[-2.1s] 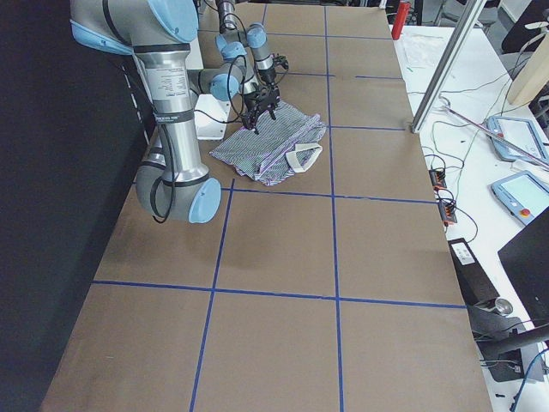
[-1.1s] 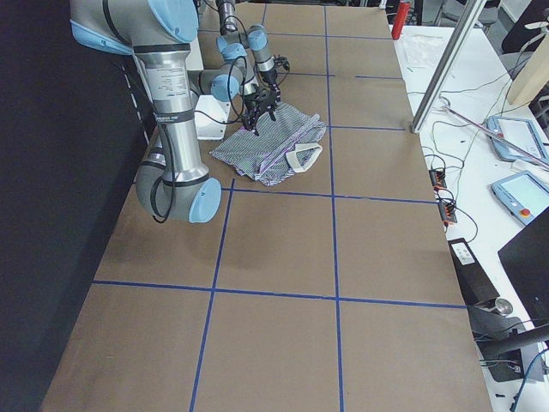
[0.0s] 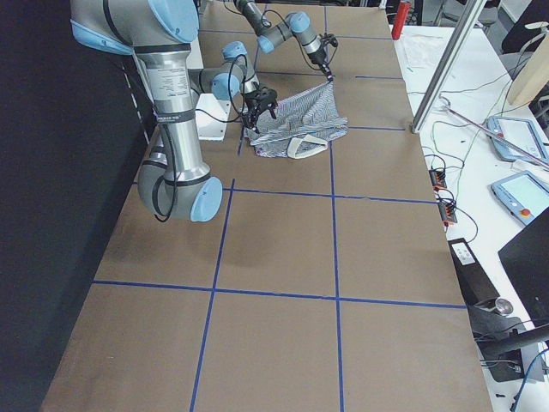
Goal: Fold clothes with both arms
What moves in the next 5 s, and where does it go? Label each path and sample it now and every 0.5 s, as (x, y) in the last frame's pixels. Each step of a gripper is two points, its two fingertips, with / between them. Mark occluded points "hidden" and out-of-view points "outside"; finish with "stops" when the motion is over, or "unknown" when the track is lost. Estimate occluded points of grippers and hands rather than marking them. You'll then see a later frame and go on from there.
striped polo shirt: (300, 123) (305, 121) (311, 120) stops
robot's left gripper: (343, 84)/(343, 84) (362, 89)/(364, 90) (341, 80)/(344, 82) (335, 80)/(338, 81) (333, 82)/(335, 84) stops
robot's right gripper: (274, 120)/(259, 133) (273, 117)/(257, 130) (273, 115)/(261, 128) (271, 114)/(267, 127) (273, 113)/(273, 125) (272, 115)/(272, 126) (269, 117)/(269, 128) (266, 121)/(266, 132) (262, 130)/(263, 141) (261, 134)/(263, 146) (274, 119)/(276, 131)

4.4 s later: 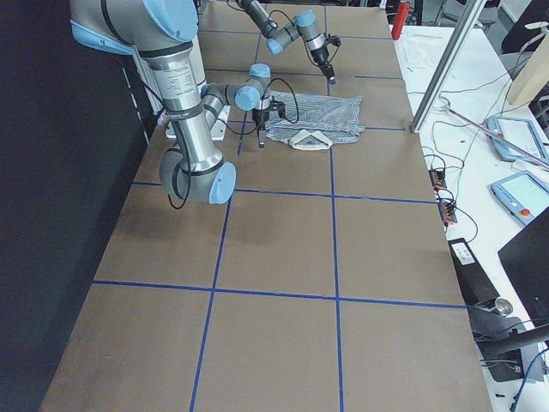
robot's right gripper: (260, 136)/(262, 147) (272, 120)/(274, 132) (278, 117)/(280, 130) (279, 122)/(280, 134) (277, 129)/(278, 141) (271, 139)/(274, 152) (284, 122)/(286, 135) (291, 118)/(293, 130) (294, 123)/(296, 134) (294, 125)/(296, 136) (295, 136)/(298, 148)

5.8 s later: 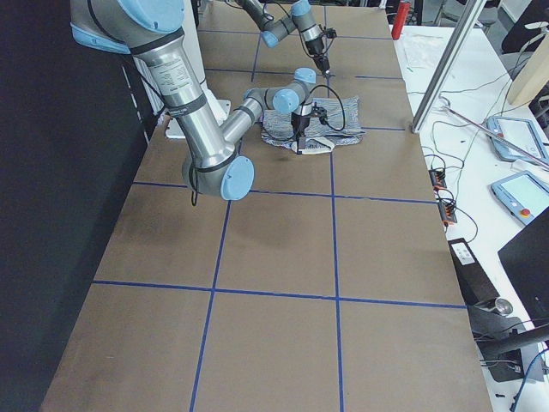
robot's left gripper: (326, 78)/(329, 79) (325, 77)/(328, 78) (325, 77)/(328, 78) (324, 77)/(327, 78) (323, 77)/(326, 78) (322, 77)/(326, 78) (322, 78)/(325, 78) (322, 78)/(325, 78) (322, 78)/(325, 78) (322, 77)/(325, 78) (303, 79)/(307, 78)
robot's right gripper: (298, 139)/(301, 151) (322, 129)/(324, 141) (335, 132)/(338, 143) (344, 139)/(348, 151) (320, 121)/(316, 134) (287, 122)/(279, 132) (276, 126)/(267, 135) (273, 132)/(263, 141) (269, 137)/(264, 141) (266, 136)/(266, 136) (266, 133)/(265, 134)

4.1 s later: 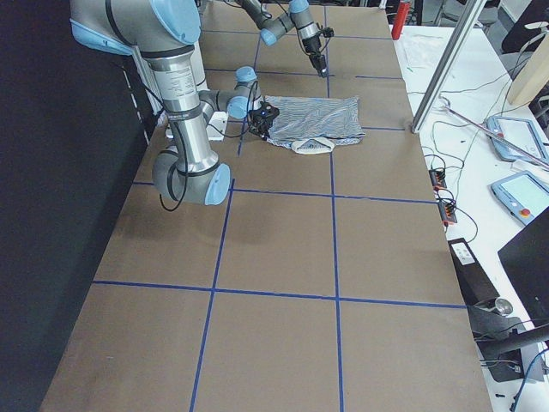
striped polo shirt: (312, 123) (312, 123) (312, 123) (312, 123) (312, 123) (312, 123) (312, 123) (312, 123) (307, 123) (302, 123) (297, 123)
robot's left gripper: (322, 78)/(325, 78) (321, 77)/(324, 78) (293, 80)/(297, 80) (273, 91)/(277, 92) (269, 94)/(273, 96) (269, 95)/(273, 98) (269, 96)/(273, 98) (266, 98)/(269, 100) (265, 99)/(268, 100) (266, 98)/(266, 98) (256, 85)/(256, 85)
robot's right gripper: (267, 138)/(266, 139) (266, 134)/(266, 135) (265, 133)/(265, 134) (265, 133)/(265, 133) (265, 133)/(265, 134) (265, 133)/(265, 133) (265, 133)/(265, 133) (265, 133)/(265, 133) (265, 133)/(265, 133) (265, 132)/(264, 132) (249, 123)/(249, 124)

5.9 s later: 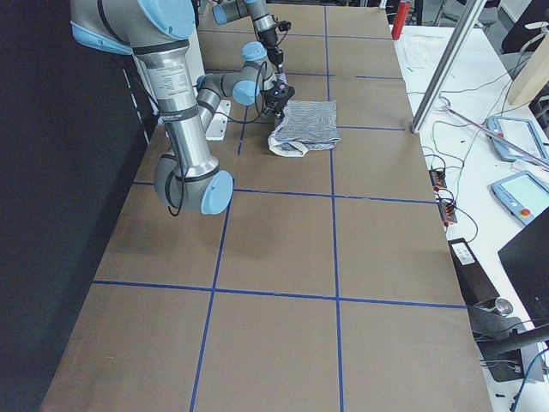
striped polo shirt: (302, 124) (309, 125) (317, 126) (324, 126) stops
robot's left gripper: (289, 75)/(289, 75) (309, 79)/(309, 79) (320, 87)/(321, 87) (340, 89)/(342, 90) (337, 80)/(340, 81) (325, 64)/(325, 66) (328, 25)/(327, 27) outside outside outside outside
robot's right gripper: (292, 119)/(292, 119) (315, 122)/(315, 123) (331, 130)/(331, 130) (355, 132)/(351, 137) (357, 131)/(348, 147) (351, 162)/(345, 181) (354, 206)/(354, 231) (336, 240)/(340, 268) (326, 245)/(332, 273) (323, 246)/(330, 273) (319, 248)/(326, 276)

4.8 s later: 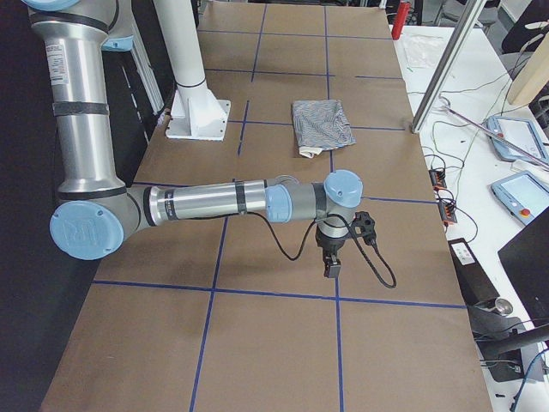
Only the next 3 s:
robot's right gripper: (321, 247)/(327, 275) (316, 250)/(322, 277) (312, 250)/(317, 278) (306, 245)/(311, 273) (302, 242)/(307, 270) stops

